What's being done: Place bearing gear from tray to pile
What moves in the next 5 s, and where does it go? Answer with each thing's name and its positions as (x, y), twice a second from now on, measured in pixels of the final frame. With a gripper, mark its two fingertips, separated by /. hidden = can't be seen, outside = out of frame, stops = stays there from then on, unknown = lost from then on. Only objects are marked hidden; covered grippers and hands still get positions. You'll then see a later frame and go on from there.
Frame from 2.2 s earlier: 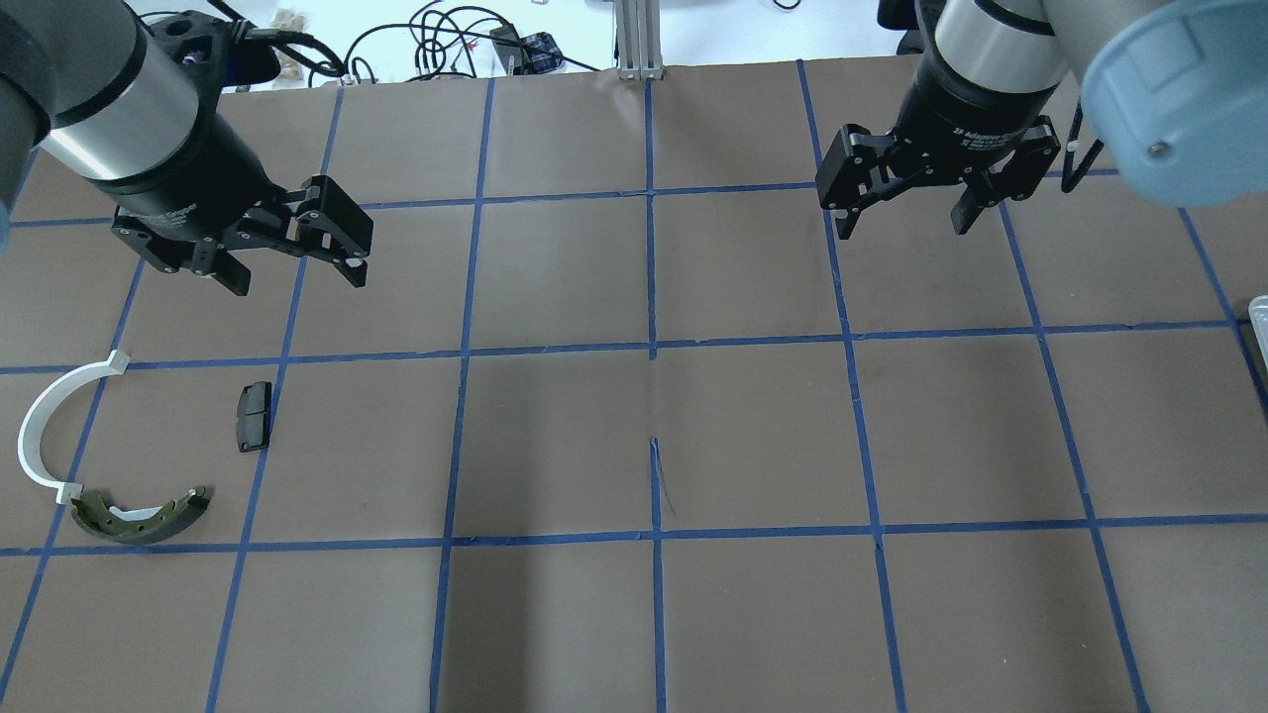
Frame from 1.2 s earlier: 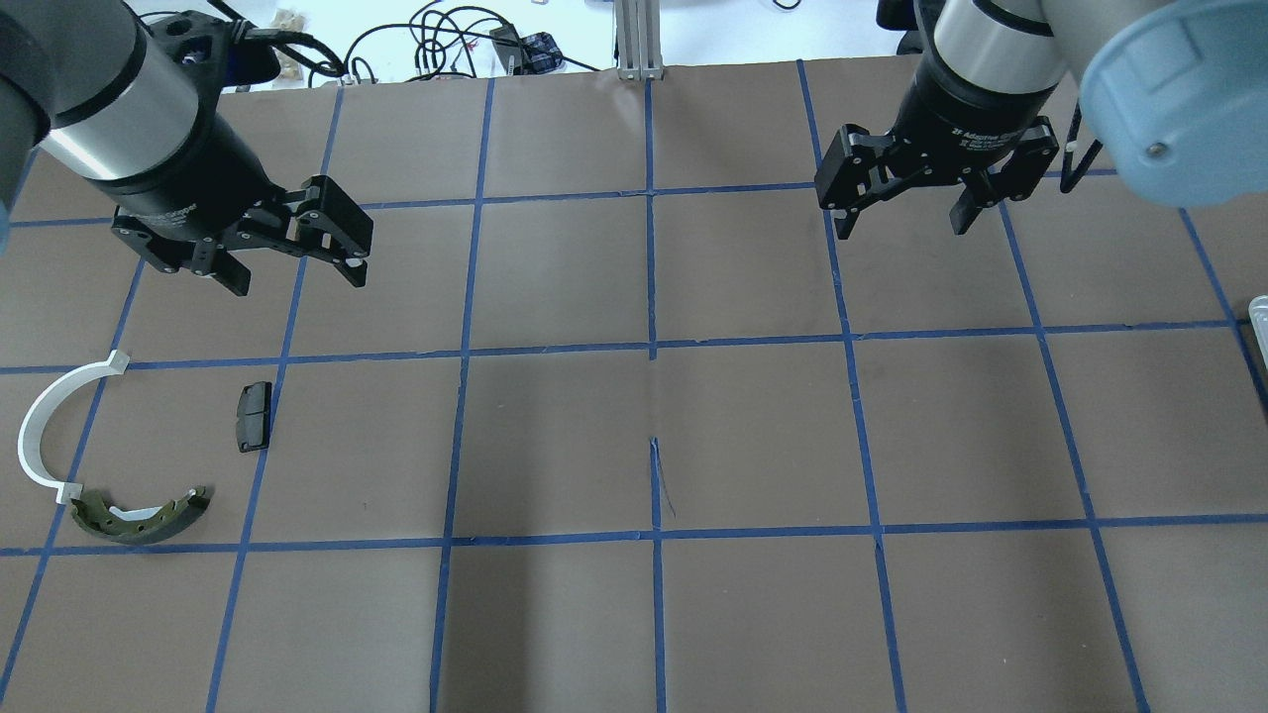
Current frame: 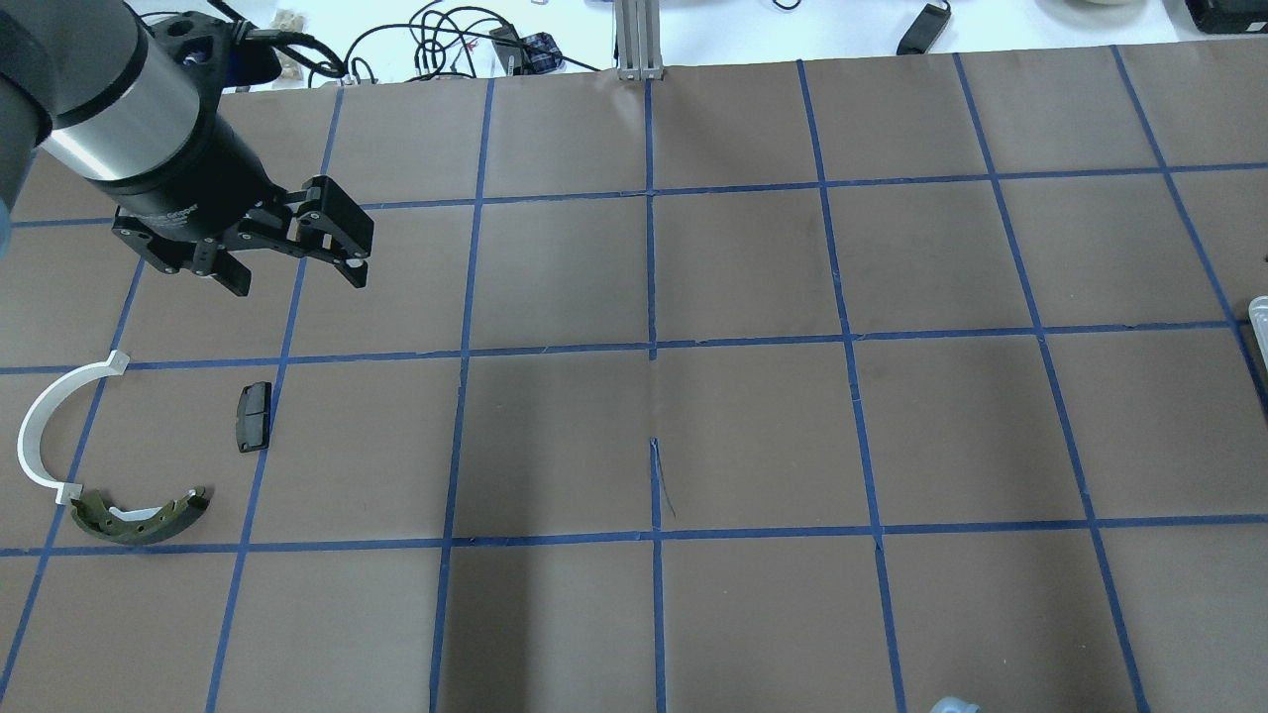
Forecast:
robot's right gripper: outside outside outside outside outside outside outside outside outside outside (1148, 308)/(1148, 290)

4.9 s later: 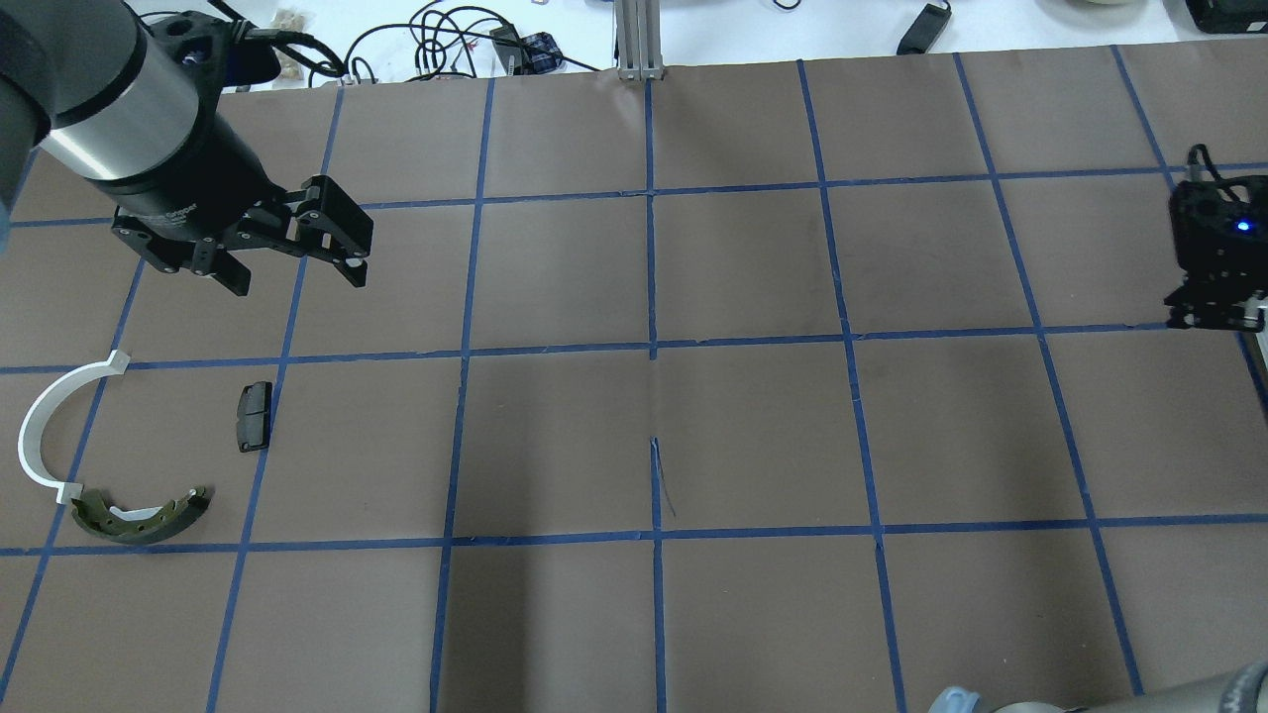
small black bearing gear: (1179, 321) (929, 305) (786, 320) (673, 331) (637, 348) stops
robot's left gripper: (256, 285)/(360, 276) (256, 285)/(360, 276) (256, 285)/(360, 276) (256, 285)/(360, 276) (256, 285)/(361, 277) (260, 285)/(364, 277) (325, 282)/(425, 277) (470, 300)/(560, 295) (567, 332)/(647, 329) (596, 334)/(668, 331) (606, 327)/(675, 322)
robot's right gripper: (1184, 318)/(1182, 300) (933, 299)/(945, 285) (777, 315)/(795, 310) (672, 326)/(690, 326) (632, 346)/(652, 346) (646, 324)/(705, 321) (827, 267)/(902, 251) (1176, 287)/(1256, 261) outside outside outside

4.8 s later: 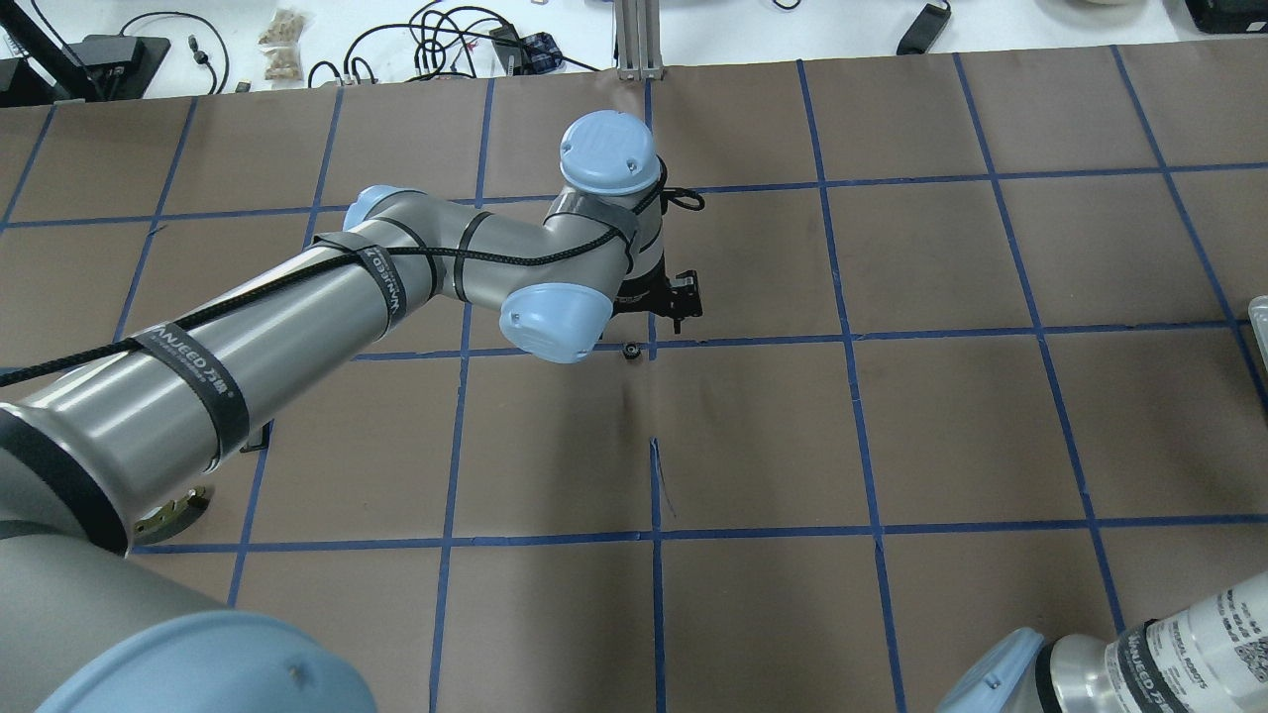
small black bearing gear: (632, 351) (632, 351) (632, 351) (624, 351) (603, 338) (510, 322) (308, 317) (190, 356) (192, 385) stops
small black bearing gear: hidden hidden hidden hidden (1066, 331) (913, 347) (723, 364) (670, 379) stops
robot's left gripper: (604, 328)/(674, 323) (604, 332)/(672, 325) (594, 339)/(655, 330) (614, 343)/(631, 340) (609, 332)/(624, 330) (516, 311)/(531, 310) (309, 305)/(323, 307) (187, 341)/(200, 344) (180, 375)/(212, 380) (161, 348)/(223, 360) (259, 306)/(327, 316)
robot's right gripper: outside outside outside outside (1163, 310)/(1185, 305) (907, 349)/(928, 351) (716, 362)/(734, 365) (661, 379)/(680, 382) (666, 321)/(722, 328) (795, 195)/(887, 201) (857, 207)/(962, 205)

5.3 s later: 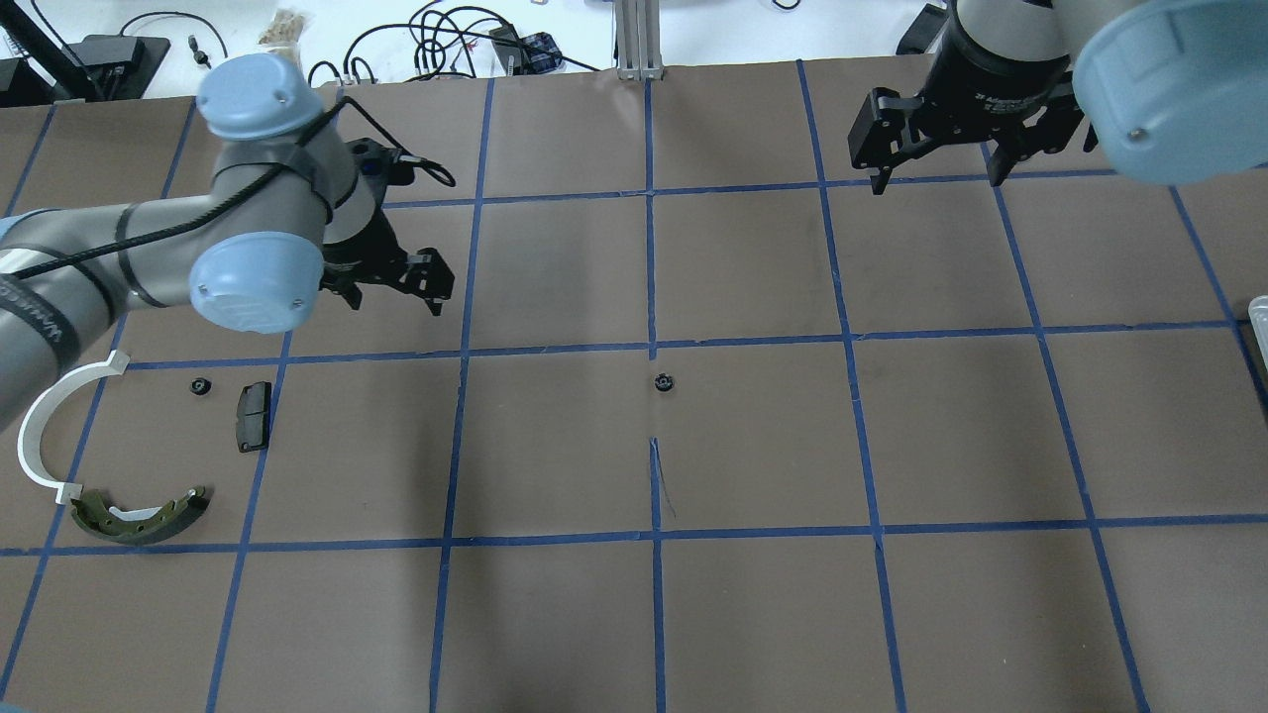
small black bearing gear: (664, 382) (664, 382) (664, 382) (664, 382) (664, 382) (664, 382) (664, 382) (626, 366) (572, 343) (518, 320) (413, 326)
robot's left gripper: (362, 300)/(434, 306) (499, 323)/(574, 320) (589, 361)/(659, 351) (626, 385)/(694, 370) (643, 393)/(702, 379) (646, 373)/(701, 362) (643, 375)/(702, 364) (657, 373)/(687, 369) (653, 361)/(670, 359) (549, 316)/(567, 315) (380, 296)/(398, 297)
robot's right gripper: (878, 185)/(987, 178) (850, 179)/(956, 181) stops

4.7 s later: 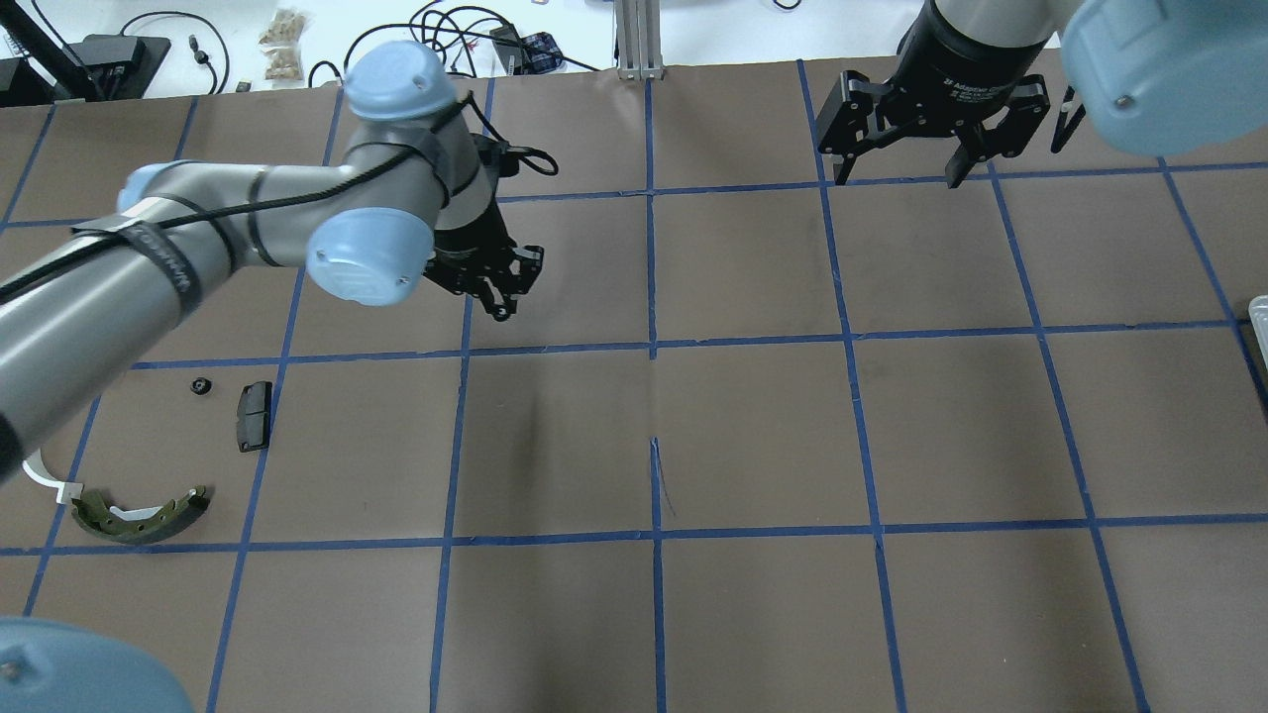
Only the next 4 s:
small black bearing gear: (501, 313) (375, 332) (248, 351) (152, 374) (149, 393) stops
robot's left gripper: (499, 304)/(516, 304) (329, 297)/(346, 298) (186, 324)/(202, 327) (154, 362)/(168, 366) (149, 383)/(166, 387) (128, 361)/(182, 374) (176, 322)/(243, 331) (257, 273)/(345, 274) (296, 254)/(400, 250)

